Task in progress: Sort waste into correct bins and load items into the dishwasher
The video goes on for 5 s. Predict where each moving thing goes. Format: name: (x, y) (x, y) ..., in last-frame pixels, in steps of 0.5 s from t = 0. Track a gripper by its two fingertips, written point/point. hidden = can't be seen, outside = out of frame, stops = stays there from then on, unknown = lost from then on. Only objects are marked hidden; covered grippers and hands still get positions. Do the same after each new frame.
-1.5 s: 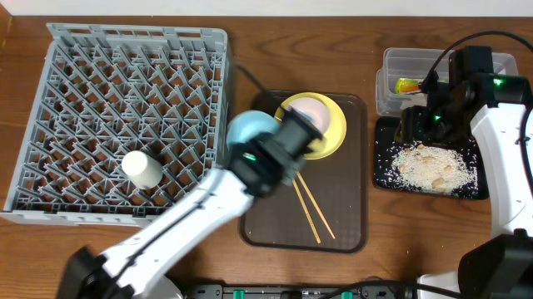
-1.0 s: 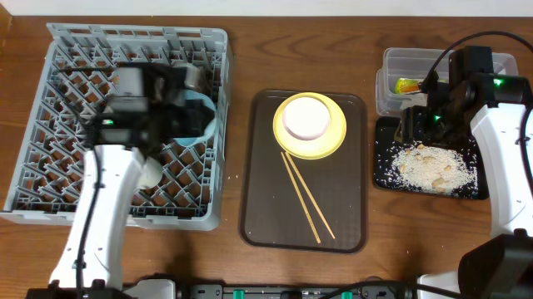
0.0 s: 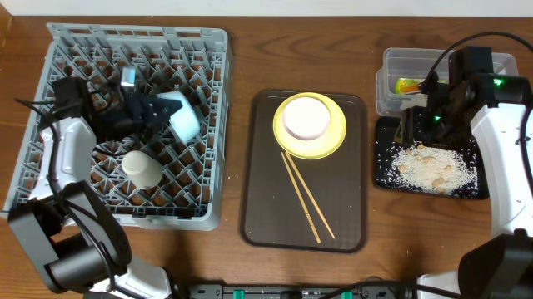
light blue bowl: (181, 116) (181, 114) (181, 112) (178, 113) (170, 122) (166, 132) (165, 133) hidden (165, 133) stops
pale pink bowl: (306, 118) (306, 118) (306, 118) (306, 118) (306, 118) (306, 118) (306, 118) (306, 118) (306, 118) hidden (288, 117)
left gripper: (178, 101)/(182, 106) (179, 101)/(182, 106) (180, 100)/(183, 105) (179, 105)/(181, 110) (173, 122)/(177, 129) (173, 130)/(178, 143) (183, 117)/(186, 136) (245, 97)/(246, 120) (298, 105)/(315, 121) (300, 117)/(316, 129) (301, 125)/(306, 129)

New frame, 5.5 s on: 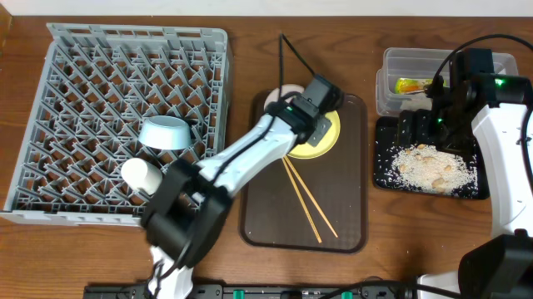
pale pink bowl: (286, 105) hidden hidden (188, 78) (186, 79) (181, 79) (177, 85) (175, 91) stops
left gripper: (301, 115)/(306, 120) (242, 71)/(247, 76) (218, 67)/(222, 72) (193, 63)/(196, 68) (191, 63)/(193, 68) (182, 62)/(185, 67) (166, 61)/(166, 73) (176, 77)/(178, 95) (230, 120)/(240, 132) (281, 163)/(299, 169) (282, 176)/(298, 177)

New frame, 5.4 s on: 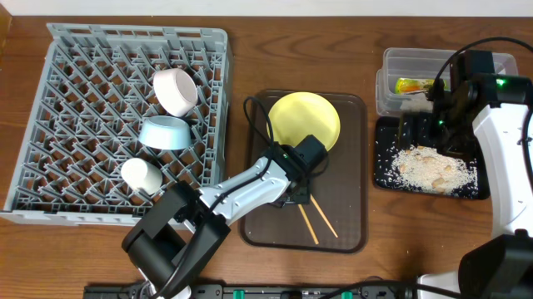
wooden chopstick: (297, 199) (288, 197) (280, 195) (237, 158) (212, 138) hidden hidden (212, 153) stops
wooden chopstick: (310, 195) (310, 195) (310, 195) (310, 195) (310, 195) (310, 195) (310, 195) (309, 196) (303, 199) (289, 199) (269, 190)
left gripper: (283, 186)/(297, 183) (280, 184)/(289, 182) (277, 181)/(282, 182) (234, 145)/(239, 146) (211, 124)/(216, 125) (222, 123)/(231, 125) (259, 144)/(273, 147) (289, 173)/(302, 171) (285, 180)/(294, 178) (276, 180)/(281, 180) (265, 170)/(270, 170)

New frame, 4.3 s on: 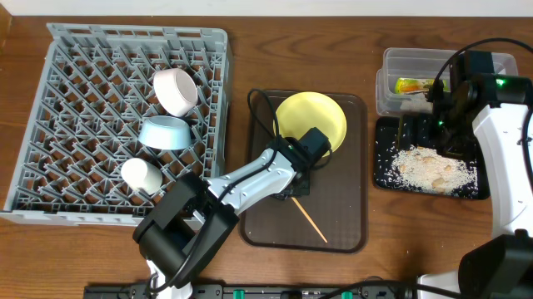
wooden chopstick: (297, 203) (277, 194) (251, 167) (203, 139) (207, 140) (212, 149) stops
yellow plate: (310, 125) (310, 125) (310, 125) (310, 125) (310, 125) (310, 125) (310, 125) (310, 125) (309, 125) (307, 124) (298, 123)
left gripper: (281, 184)/(286, 184) (269, 174)/(274, 174) (248, 148)/(253, 148) (200, 121)/(206, 121) (203, 116)/(212, 116) (209, 102)/(224, 104) (253, 98)/(270, 105) (308, 121)/(324, 131) (325, 142)/(339, 153) (323, 143)/(332, 152) (314, 142)/(318, 147)
right gripper: (399, 148)/(402, 117) (399, 148)/(402, 118) (399, 149)/(402, 118) (399, 149)/(402, 118) (399, 149)/(402, 118) (399, 149)/(402, 118) (399, 150)/(403, 120) (407, 153)/(411, 123) stops

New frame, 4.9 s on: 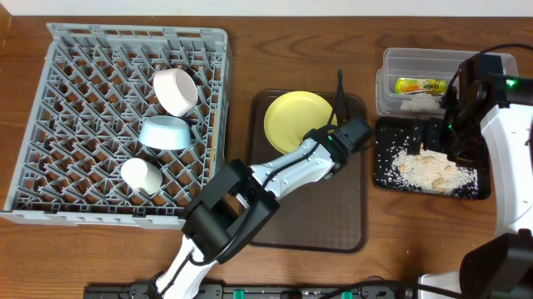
yellow plate: (301, 124) (287, 121) (269, 110) (244, 87) (220, 91) (215, 105) (212, 115) stops
left gripper: (316, 142)/(321, 147) (302, 140)/(307, 145) (285, 130)/(290, 135) (263, 105)/(268, 110) (241, 86)/(246, 90) (226, 78)/(231, 81) (206, 79)/(210, 92) (186, 103)/(189, 135) (177, 162)/(182, 199) (174, 198)/(180, 239) (176, 194)/(180, 239)
right gripper: (411, 154)/(415, 124) (411, 154)/(415, 124) (411, 154)/(415, 124) (411, 154)/(415, 124) (411, 154)/(415, 124) (411, 154)/(415, 124) (402, 141)/(407, 111) (382, 124)/(385, 92) (389, 166)/(392, 131) (401, 218)/(404, 187) (400, 232)/(401, 199)

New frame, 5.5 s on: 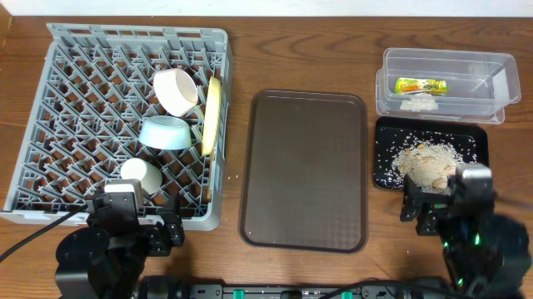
left gripper: (176, 194)/(180, 239) (176, 194)/(180, 239) (176, 194)/(180, 239) (176, 194)/(180, 239) (176, 194)/(180, 239) (164, 196)/(183, 218) (149, 180)/(189, 181) (145, 169)/(189, 169) stops
right gripper: (406, 176)/(453, 174) (398, 168)/(450, 166) (387, 170)/(439, 164) (382, 174)/(432, 165) stops

